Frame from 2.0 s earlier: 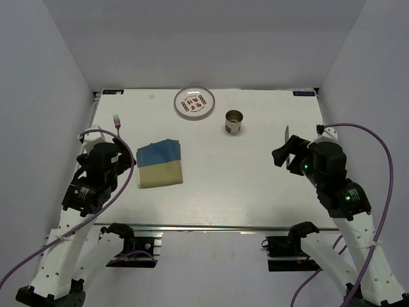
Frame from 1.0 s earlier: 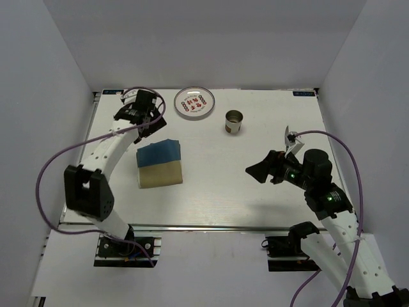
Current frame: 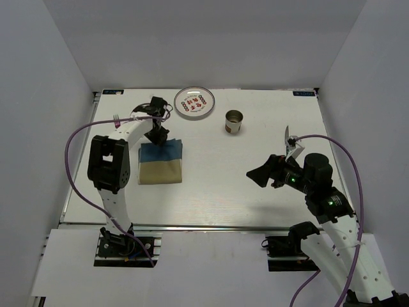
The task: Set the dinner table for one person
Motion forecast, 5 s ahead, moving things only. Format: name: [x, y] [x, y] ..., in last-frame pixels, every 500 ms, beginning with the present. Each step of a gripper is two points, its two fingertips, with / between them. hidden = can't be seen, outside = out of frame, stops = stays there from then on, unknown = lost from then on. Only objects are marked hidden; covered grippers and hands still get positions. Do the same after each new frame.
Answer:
blue, tan and white cloth placemat: [160, 162] [169, 116] [165, 142] [165, 156] [166, 157] [166, 157] [166, 157] [169, 161] [180, 173] [200, 176] [209, 177]
robot's left gripper: [162, 144]/[162, 144] [169, 102]/[169, 102] [170, 162]/[170, 162] [157, 198]/[170, 183] [125, 178]/[142, 161] [100, 175]/[114, 156] [103, 177]/[118, 158] [106, 174]/[122, 157] [139, 168]/[157, 155] [172, 169]/[188, 159] [174, 174]/[190, 163]
robot's right gripper: [247, 172]/[261, 171] [250, 167]/[265, 165] [249, 170]/[263, 168] [241, 169]/[255, 168] [196, 161]/[211, 155] [149, 170]/[167, 160] [154, 178]/[163, 172] [164, 174]/[164, 174] [209, 164]/[209, 164] [244, 186]/[244, 186] [236, 178]/[254, 182]

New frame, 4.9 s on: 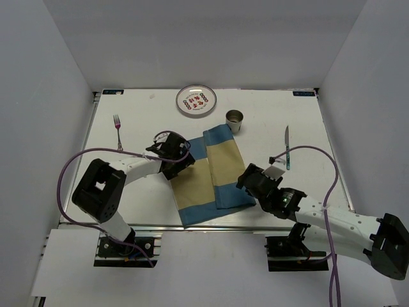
robot's left gripper: [176, 174]/[192, 163] [169, 179]/[185, 167] [170, 179]/[186, 167] [169, 179]/[185, 168] [164, 174]/[180, 163] [170, 163]/[186, 152] [187, 167]/[202, 156] [180, 162]/[194, 150] [169, 148]/[185, 140] [165, 160]/[183, 152] [164, 164]/[181, 154]
robot's right gripper: [240, 178]/[257, 185] [202, 175]/[219, 171] [207, 173]/[211, 172] [210, 172]/[210, 172] [212, 170]/[212, 170] [238, 162]/[238, 162] [258, 160]/[258, 160] [264, 170]/[264, 170] [262, 181]/[265, 182] [244, 164]/[258, 165] [213, 167]/[227, 164]

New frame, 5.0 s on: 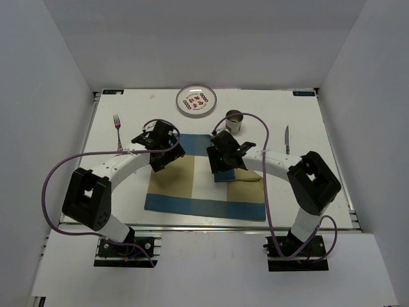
blue, tan and white cloth placemat: [204, 178] [204, 178] [203, 178] [203, 178] [203, 178] [205, 178] [207, 178] [207, 178] [211, 167] [214, 164] [216, 165]
robot's left gripper: [164, 166]/[181, 156] [164, 179]/[180, 169] [164, 180]/[181, 170] [164, 180]/[181, 170] [164, 180]/[180, 170] [164, 180]/[180, 170] [164, 180]/[180, 170] [164, 180]/[181, 170] [172, 169]/[188, 159] [174, 169]/[190, 159] [175, 174]/[191, 163]
robot's right gripper: [213, 169]/[226, 166] [216, 176]/[218, 175] [212, 178]/[218, 176] [214, 178]/[214, 178] [217, 176]/[217, 176] [237, 160]/[237, 160] [246, 135]/[265, 135] [240, 179]/[258, 181] [240, 164]/[258, 168] [247, 160]/[265, 162] [245, 161]/[263, 163]

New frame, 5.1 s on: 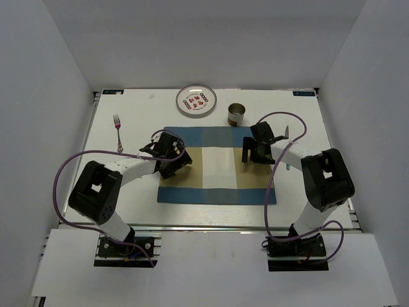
blue, tan and white cloth placemat: [217, 166] [213, 172] stops
white plate with red characters: [196, 100] [196, 100] [196, 100] [196, 100] [196, 100] [196, 100] [196, 100] [196, 101] [199, 114] [205, 145] [212, 168]
robot's left gripper: [175, 174]/[191, 163] [170, 182]/[186, 172] [169, 181]/[185, 171] [169, 181]/[185, 170] [167, 175]/[184, 165] [172, 145]/[188, 133] [171, 119]/[182, 107] [180, 109]/[181, 107] [176, 114]/[176, 114] [176, 119]/[176, 119] [192, 166]/[192, 166]
robot's right gripper: [245, 161]/[263, 163] [239, 164]/[256, 166] [239, 165]/[257, 168] [239, 165]/[257, 168] [239, 151]/[258, 154] [233, 151]/[250, 149] [238, 176]/[249, 167] [238, 180]/[249, 171] [240, 179]/[251, 171] [242, 184]/[254, 177] [242, 188]/[254, 182]

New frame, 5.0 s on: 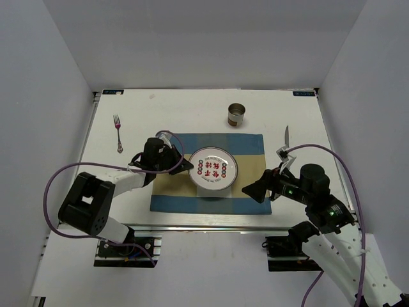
metal cup: [236, 114] [236, 114] [236, 114] [236, 114] [238, 115] [247, 117] [250, 129] [249, 142] stops
robot's left gripper: [192, 165]/[192, 165] [194, 168]/[194, 168] [181, 163]/[194, 155] [157, 169]/[176, 160] [155, 177]/[174, 170] [155, 178]/[174, 171] [155, 179]/[174, 171] [154, 183]/[173, 175] [147, 178]/[167, 170] [150, 177]/[170, 171] [152, 176]/[172, 171]
robot's right gripper: [242, 188]/[254, 182] [242, 189]/[254, 184] [239, 182]/[252, 179] [225, 115]/[243, 113] [227, 119]/[241, 112] [240, 116]/[240, 116] [245, 139]/[245, 139] [240, 140]/[242, 140] [242, 135]/[261, 135] [284, 148]/[302, 156] [288, 152]/[291, 153]

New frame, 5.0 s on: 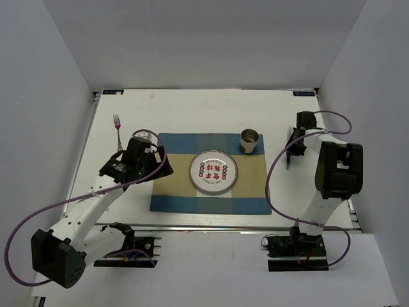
knife with green handle: [289, 148] [285, 142] [271, 165] [261, 184] [255, 184] stops
robot's left gripper: [152, 176]/[172, 171] [151, 176]/[171, 170] [150, 177]/[170, 171] [149, 174]/[169, 168] [149, 174]/[169, 168] [149, 174]/[169, 168] [148, 174]/[169, 168] [135, 147]/[153, 134] [109, 144]/[123, 133] [112, 138]/[114, 136] [129, 131]/[129, 131]
robot's right gripper: [288, 152]/[291, 153] [284, 146]/[284, 146] [269, 172]/[270, 173] [260, 189]/[261, 190] [255, 189]/[255, 189] [255, 187]/[256, 187] [246, 185]/[263, 186] [243, 167]/[261, 168] [237, 179]/[253, 178] [238, 184]/[253, 181] [238, 184]/[253, 181]

